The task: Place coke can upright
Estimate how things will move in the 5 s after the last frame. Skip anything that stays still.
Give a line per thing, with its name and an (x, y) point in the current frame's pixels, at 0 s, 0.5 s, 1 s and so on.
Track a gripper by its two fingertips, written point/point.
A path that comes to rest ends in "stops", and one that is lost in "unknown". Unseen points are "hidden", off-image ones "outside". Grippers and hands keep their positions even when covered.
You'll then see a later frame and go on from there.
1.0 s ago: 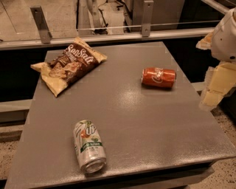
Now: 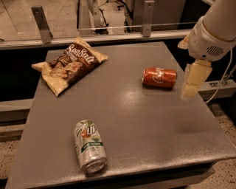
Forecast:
red coke can: (159, 78) (159, 78) (159, 78) (159, 76) (159, 72) (160, 68) (162, 63) (165, 59) (168, 59) (168, 63) (168, 69)
robot gripper: (186, 99)/(179, 46) (172, 97)/(165, 51) (164, 96)/(158, 56) (158, 93)/(154, 58) (157, 86)/(155, 59) (155, 79)/(155, 59) (155, 72)/(157, 54) (157, 66)/(160, 50) (160, 66)/(163, 51) (161, 69)/(164, 54) (161, 75)/(164, 60)

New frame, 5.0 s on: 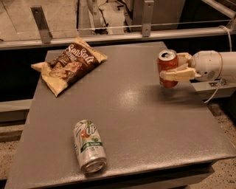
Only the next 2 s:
red coke can: (168, 69) (169, 74) (171, 81) (172, 83) (172, 83)
robot gripper: (161, 75)/(164, 60) (162, 81)/(165, 66) (164, 88)/(167, 72) (170, 95)/(169, 71) (178, 107)/(170, 61)

